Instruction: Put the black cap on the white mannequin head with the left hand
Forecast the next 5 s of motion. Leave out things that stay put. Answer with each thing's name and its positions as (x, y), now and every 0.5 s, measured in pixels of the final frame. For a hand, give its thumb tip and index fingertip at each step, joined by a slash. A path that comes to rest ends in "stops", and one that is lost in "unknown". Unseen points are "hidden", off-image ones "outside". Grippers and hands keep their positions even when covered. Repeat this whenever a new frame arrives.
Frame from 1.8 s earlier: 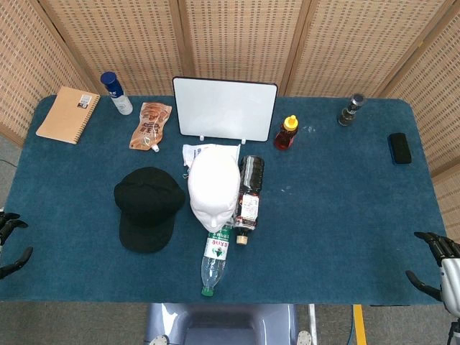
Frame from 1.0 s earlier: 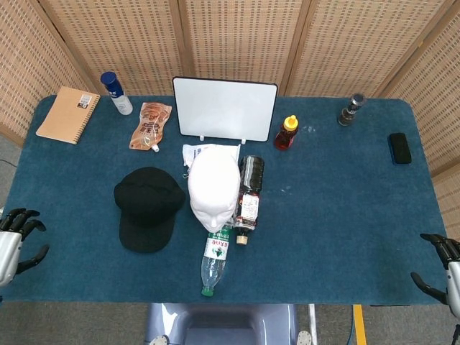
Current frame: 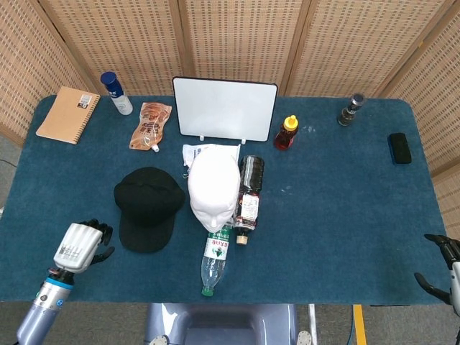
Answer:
black cap: (148, 208) (148, 208) (148, 208) (148, 208) (148, 206) (150, 195) (152, 182) (153, 173) (150, 170) (142, 161) (139, 146)
left robot hand: (113, 248)/(106, 244) (130, 251)/(126, 242) (139, 252)/(137, 242) (143, 250)/(140, 240) (144, 247)/(142, 235) (147, 234)/(145, 220) (149, 217)/(147, 200) (146, 203)/(145, 184) (139, 199)/(137, 180) (129, 185)/(125, 168) (126, 168)/(121, 149)
right robot hand: (415, 274)/(424, 236) (417, 274)/(426, 236) (420, 275)/(429, 237) (423, 276)/(434, 238) (426, 276)/(437, 238) (430, 276)/(442, 239) (434, 277)/(447, 239) (436, 277)/(449, 239) (434, 276)/(447, 237) stops

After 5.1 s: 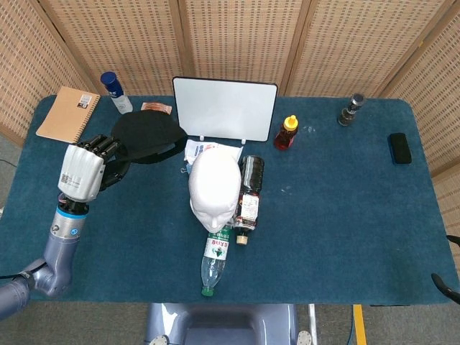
black cap: (142, 142) (180, 129) (213, 132) (221, 156) (219, 170) (214, 179) (212, 187) (209, 193) (207, 197) stops
left robot hand: (126, 167)/(122, 145) (165, 160)/(163, 143) (197, 160)/(200, 144) (205, 182)/(211, 172) (199, 198)/(205, 190) (192, 209)/(199, 202) (190, 216)/(197, 212) (185, 219)/(195, 212) (173, 223)/(180, 208) (126, 233)/(132, 198) (71, 245)/(67, 216)
right robot hand: (433, 275)/(446, 236) (439, 277)/(454, 239) (443, 278)/(459, 241) (443, 278)/(459, 241) (441, 277)/(456, 240) (440, 277)/(455, 240) (440, 277)/(455, 240) (440, 277)/(455, 240) (440, 276)/(454, 239) (435, 275)/(448, 237) (410, 275)/(418, 241)

